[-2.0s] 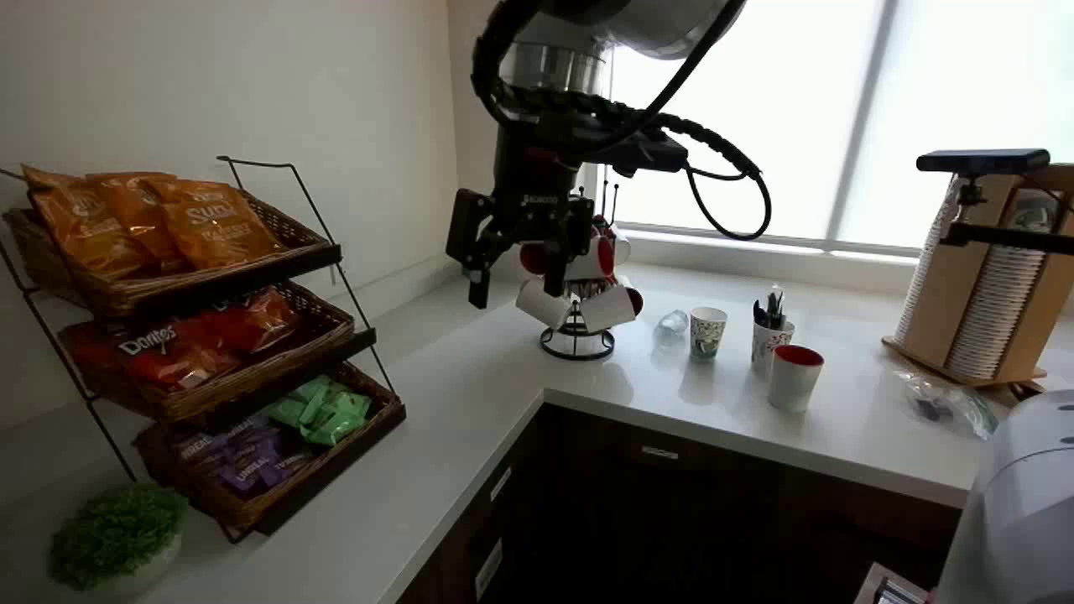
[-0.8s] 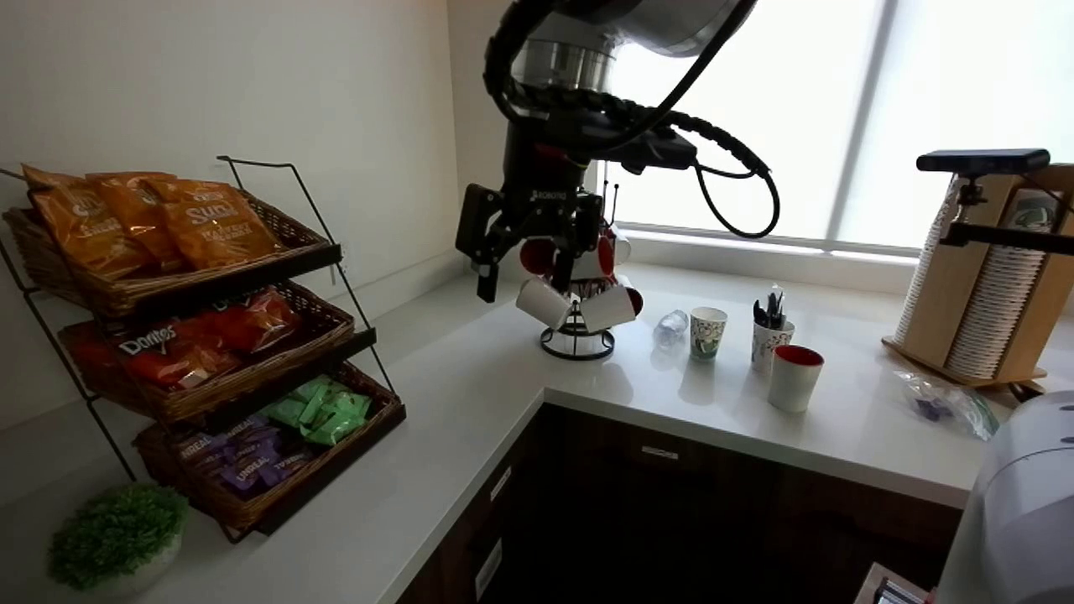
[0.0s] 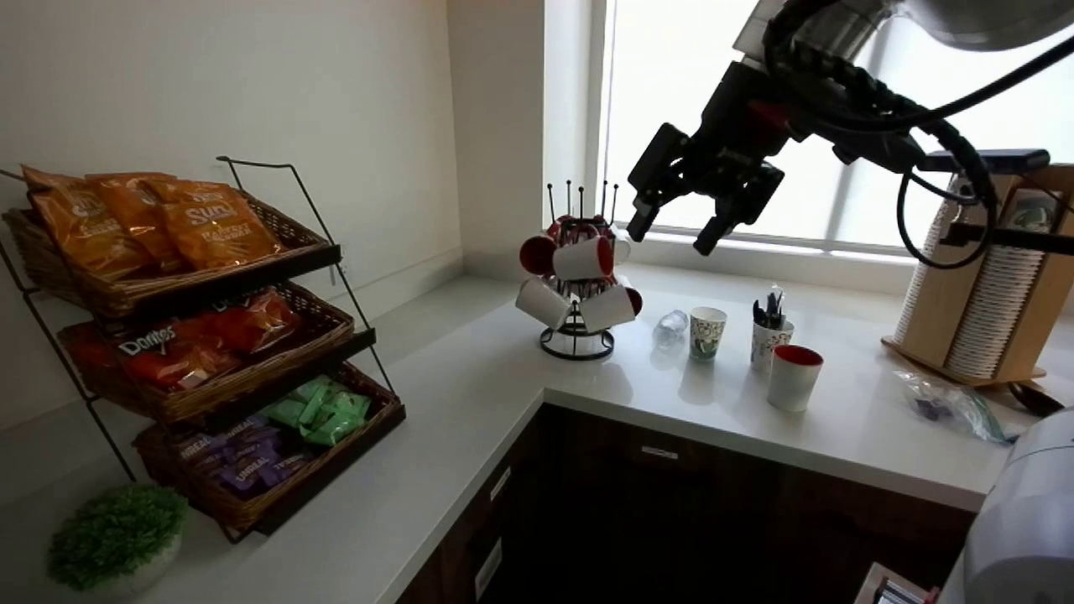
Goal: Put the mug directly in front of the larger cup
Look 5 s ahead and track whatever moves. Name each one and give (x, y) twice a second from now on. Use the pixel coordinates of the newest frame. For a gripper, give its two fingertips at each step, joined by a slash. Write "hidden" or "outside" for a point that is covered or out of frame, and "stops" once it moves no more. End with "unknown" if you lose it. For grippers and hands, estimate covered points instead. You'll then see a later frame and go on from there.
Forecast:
gripper: (696, 253)/(634, 242) (701, 249)/(640, 237) (754, 196)/(700, 173) (808, 199)/(757, 170) (808, 221)/(756, 191) (812, 217)/(760, 188) (802, 229)/(750, 200) (761, 286)/(709, 270) (799, 342)/(743, 334) (840, 365)/(784, 350) (841, 368)/(787, 353)

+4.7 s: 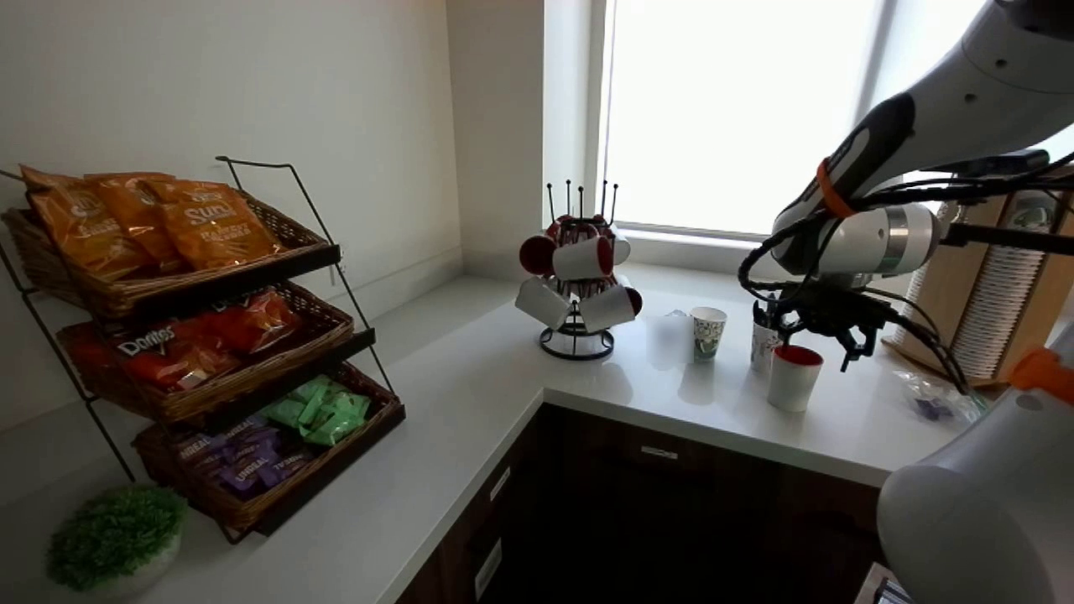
white mug with red interior: (794, 377) (794, 377) (794, 377) (794, 377) (795, 378) (800, 382) (799, 382) (796, 366) (795, 358) (782, 355) (756, 346)
gripper: (843, 369)/(788, 354) (829, 357)/(776, 344) (813, 349)/(762, 341) (806, 364)/(758, 360) (793, 363)/(754, 362) (794, 373)/(780, 373) (783, 374)/(778, 374) (787, 355)/(783, 356) (789, 352)/(785, 354) (777, 348)/(774, 350) (754, 346)/(753, 348)

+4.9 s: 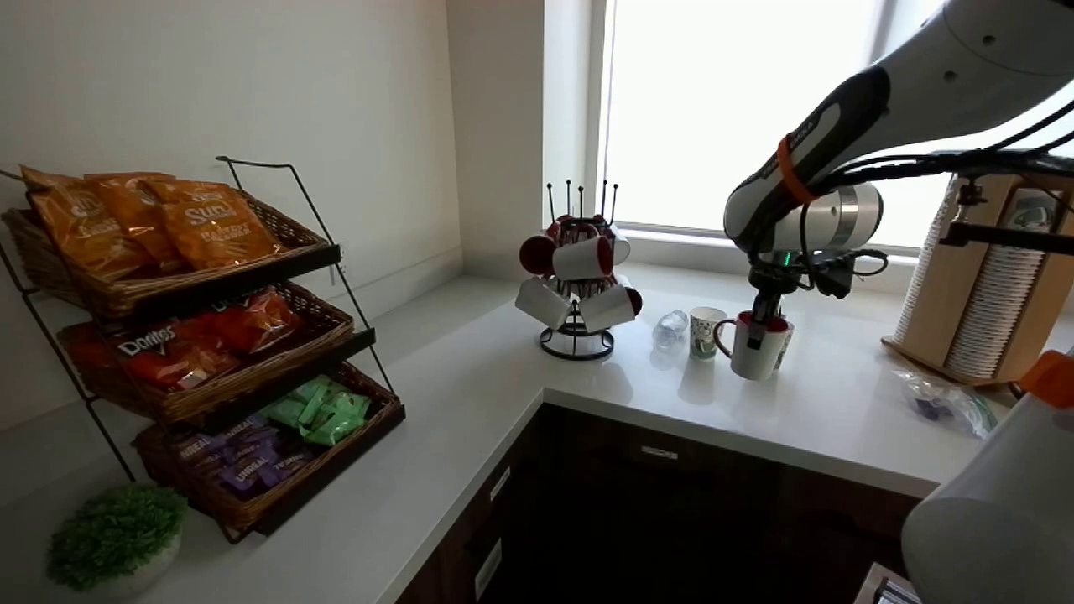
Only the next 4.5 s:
white mug with red interior: (757, 346) (753, 352) (749, 358) (747, 363) stops
gripper: (756, 345)/(755, 348) (753, 349)/(754, 352) (763, 360)/(766, 364) (763, 365)/(767, 368) (761, 370)/(764, 373) (761, 373)/(764, 376) (755, 366)/(764, 375) (755, 331)/(775, 355) (800, 295)/(810, 318) (765, 261)/(753, 278)

